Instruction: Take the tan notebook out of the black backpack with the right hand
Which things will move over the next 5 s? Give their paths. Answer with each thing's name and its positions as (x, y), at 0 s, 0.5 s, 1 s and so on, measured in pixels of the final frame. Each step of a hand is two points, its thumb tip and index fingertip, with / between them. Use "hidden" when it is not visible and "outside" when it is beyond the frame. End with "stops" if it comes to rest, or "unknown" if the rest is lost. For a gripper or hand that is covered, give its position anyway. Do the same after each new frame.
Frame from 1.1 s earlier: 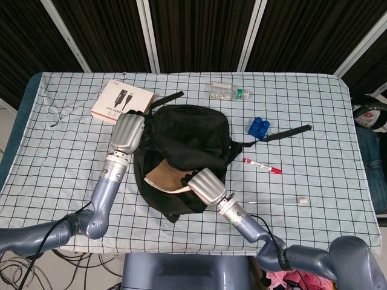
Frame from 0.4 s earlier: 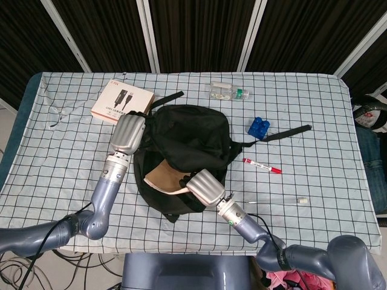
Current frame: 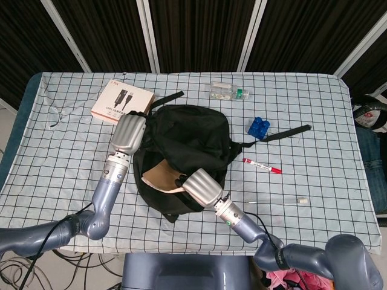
tan notebook: (176, 174) (178, 176) (193, 181) (213, 173) (244, 154) (270, 126) (293, 122) (313, 125) (321, 137) (321, 146) (308, 156)
left robot hand: (152, 127)/(152, 118) (149, 124)/(150, 117) (151, 126)/(151, 118) (151, 127)/(152, 119) (152, 130)/(153, 121) (151, 138)/(154, 122) (142, 151)/(148, 115) (117, 152)/(121, 112) (100, 155)/(103, 116) (97, 156)/(99, 118) (95, 156)/(97, 117)
right robot hand: (184, 188)/(175, 181) (186, 188)/(177, 179) (204, 189)/(195, 179) (229, 174)/(222, 163) (260, 152)/(256, 142) (288, 128)/(286, 120) (307, 122)/(305, 114) (321, 124)/(320, 116) (320, 137)/(317, 126) (314, 148)/(307, 135) (295, 164)/(286, 147)

